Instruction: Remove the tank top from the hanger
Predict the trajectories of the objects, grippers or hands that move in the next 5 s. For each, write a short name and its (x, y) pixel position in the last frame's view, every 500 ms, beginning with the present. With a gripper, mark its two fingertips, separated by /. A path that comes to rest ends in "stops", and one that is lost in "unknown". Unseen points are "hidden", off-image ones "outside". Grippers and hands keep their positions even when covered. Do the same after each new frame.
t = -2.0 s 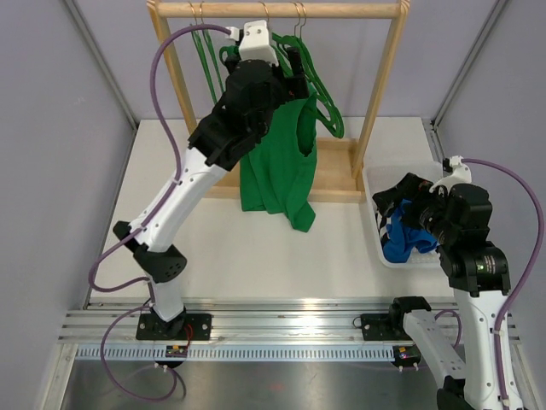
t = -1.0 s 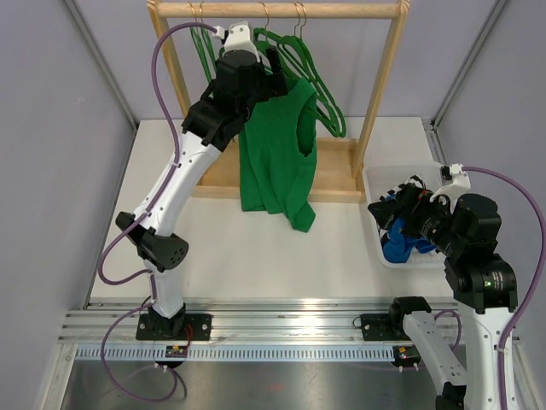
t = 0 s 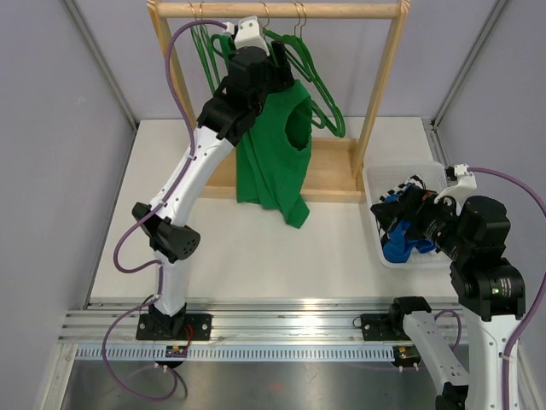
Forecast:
green tank top: (273, 143) (258, 141) (254, 141) (255, 141) (258, 125) (249, 158) (234, 223) (245, 237) (249, 236) (252, 236) (252, 230)
green hanger with gold hook: (269, 77) (256, 79) (252, 82) (253, 83) (243, 84) (234, 129) (216, 219) (238, 254) (240, 252) (239, 252) (238, 224)
robot's left gripper: (262, 71)/(287, 65) (251, 68)/(262, 66) (246, 73)/(252, 73) (253, 72)/(254, 72) (240, 65)/(241, 65) (229, 118)/(230, 118) (211, 217)/(212, 217) (235, 253)/(236, 253) (240, 249)/(240, 249) (236, 252)/(236, 252) (224, 242)/(224, 243)
robot's right gripper: (374, 206)/(401, 210) (371, 206)/(397, 209) (371, 206)/(397, 209) (369, 206)/(395, 210) (367, 203)/(392, 206) (357, 205)/(378, 203) (316, 216)/(328, 218) (279, 224)/(299, 222) (283, 227)/(288, 227) (314, 212)/(314, 212) (312, 224)/(312, 224)

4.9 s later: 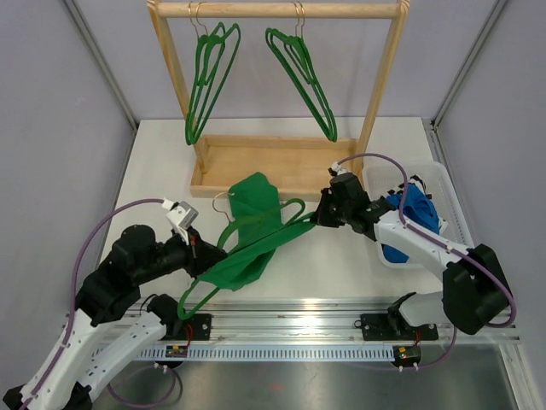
green tank top: (252, 234) (254, 218) (270, 229) (282, 237) (285, 240) (286, 241) (286, 241) (286, 241) (286, 241) (284, 242) (304, 228)
green hanger with gold hook: (236, 250) (244, 149) (201, 81) (218, 111) (224, 122) (232, 90) (228, 80) (228, 79) stops
robot's left gripper: (226, 253)/(227, 253) (226, 193)/(226, 194) (201, 99)/(201, 100) (204, 133)/(204, 133) (214, 137)/(215, 137) (234, 84)/(235, 84) (223, 64)/(224, 64) (211, 71)/(234, 70) (163, 119)/(200, 116) (155, 186)/(190, 183) (151, 223)/(185, 220)
robot's right gripper: (314, 219)/(314, 219) (308, 237)/(308, 237) (317, 260)/(317, 260) (323, 232)/(323, 232) (295, 232)/(319, 228) (308, 232)/(332, 227) (309, 238)/(333, 232) (299, 236)/(322, 231) (285, 242)/(312, 235) (273, 256)/(290, 248) (302, 230)/(302, 230)

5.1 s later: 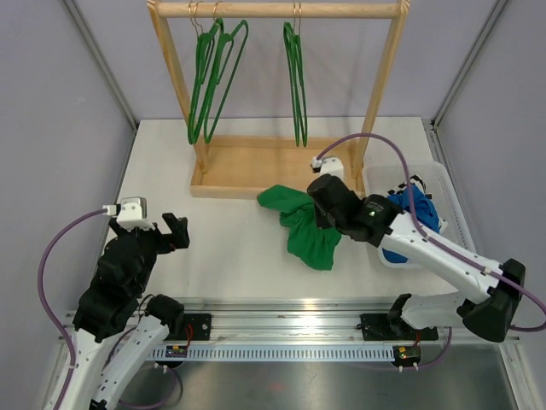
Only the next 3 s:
green tank top: (309, 224) (388, 186) (406, 211) (407, 207) stops
green hanger with gold hook: (224, 77) (228, 79) (232, 79) stops
robot's left gripper: (151, 221)/(185, 218) (152, 220)/(186, 217) (150, 220)/(184, 216) (136, 225)/(170, 216) (116, 217)/(153, 205) (112, 228)/(152, 220) (106, 242)/(145, 234)
robot's right gripper: (320, 212)/(320, 212) (402, 159)/(402, 159) (415, 183)/(415, 183) (392, 191)/(409, 200) (394, 166)/(427, 178) (409, 222)/(448, 225) (406, 229)/(445, 232)

